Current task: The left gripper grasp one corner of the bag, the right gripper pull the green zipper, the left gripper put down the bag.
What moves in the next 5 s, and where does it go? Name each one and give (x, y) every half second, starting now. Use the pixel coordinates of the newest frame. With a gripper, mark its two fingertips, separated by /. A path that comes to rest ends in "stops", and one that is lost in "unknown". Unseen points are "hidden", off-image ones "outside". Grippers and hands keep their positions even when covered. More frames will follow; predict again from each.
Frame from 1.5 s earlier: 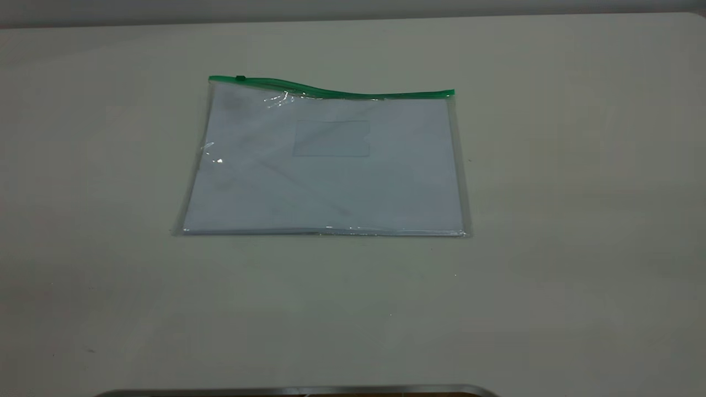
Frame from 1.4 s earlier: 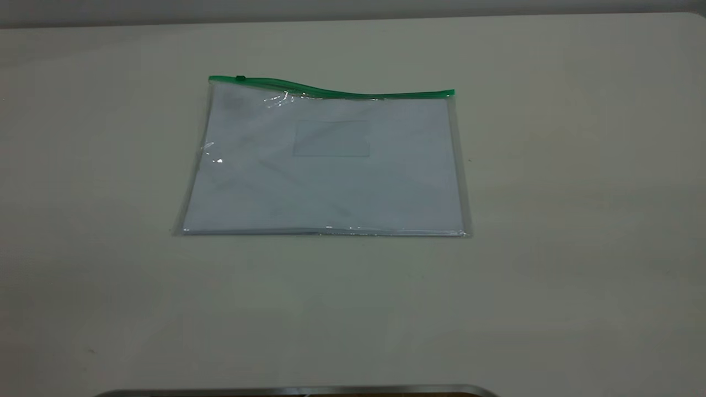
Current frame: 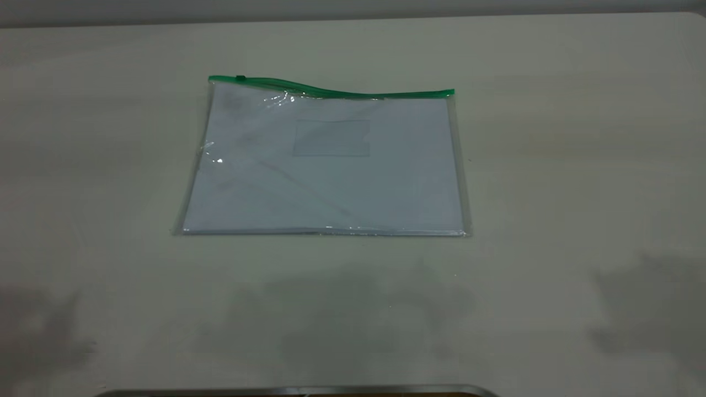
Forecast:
clear document bag with green zipper: (327, 163) (327, 163) (327, 163) (327, 163) (327, 163) (327, 163) (327, 162) (328, 161) (351, 171) (357, 179) (372, 190)
robot's left gripper: outside outside/(4, 13) (18, 53)/(69, 52) (124, 67)/(159, 64) (190, 89)/(215, 85) (215, 101)/(238, 92) (225, 101)/(241, 93) (239, 95)/(241, 94) (269, 93)/(270, 94) (280, 96)/(280, 98) (305, 97)/(306, 99)
robot's right gripper: outside outside outside outside outside outside outside outside (348, 17)/(374, 19) (322, 30)/(343, 30) (302, 68)/(323, 65)

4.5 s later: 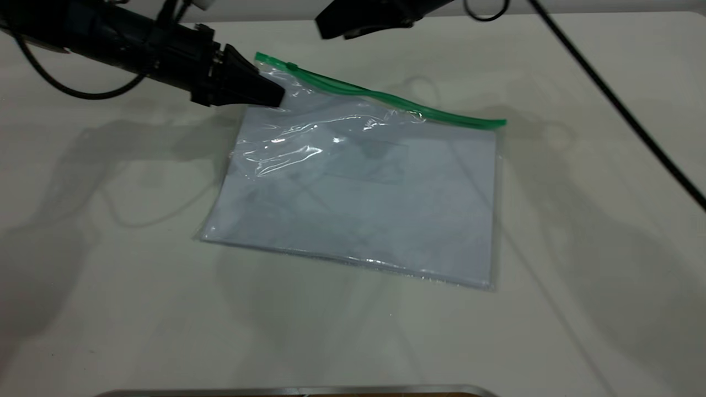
clear document bag with green zipper: (357, 180) (372, 190) (372, 190) (372, 190) (372, 190) (371, 188) (357, 177) (340, 162) (334, 151) (329, 141) (328, 137)
robot's left gripper: (281, 96)/(281, 98) (305, 97)/(306, 99) (305, 97)/(306, 99) (305, 97)/(306, 98) (305, 96)/(306, 98) (306, 95)/(306, 97) (288, 76)/(289, 77) (267, 62)/(268, 63) (264, 56)/(265, 57) (257, 50)/(258, 51) (254, 48)/(255, 49)
robot's right gripper: (320, 30)/(341, 30) (302, 69)/(323, 65) (304, 69)/(323, 65) (307, 69)/(322, 65) (310, 69)/(319, 67) (313, 70)/(314, 70) (317, 68)/(319, 67) (351, 77)/(352, 77) (378, 77)/(379, 76) (405, 80)/(406, 80) (454, 86)/(455, 86)

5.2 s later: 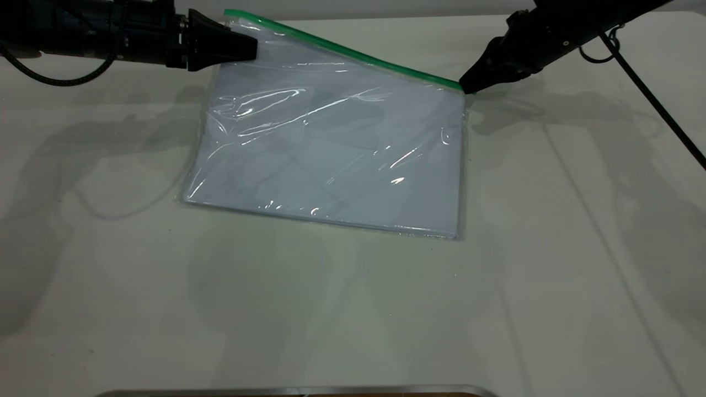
clear document bag with green zipper: (328, 136) (359, 158) (390, 180) (396, 186) stops
robot's left gripper: (254, 47)/(254, 48) (257, 52)/(258, 52) (310, 95)/(314, 98) outside outside outside outside outside outside outside outside
robot's right gripper: (466, 87)/(467, 86) (465, 87)/(470, 85) outside outside outside outside outside outside outside outside outside

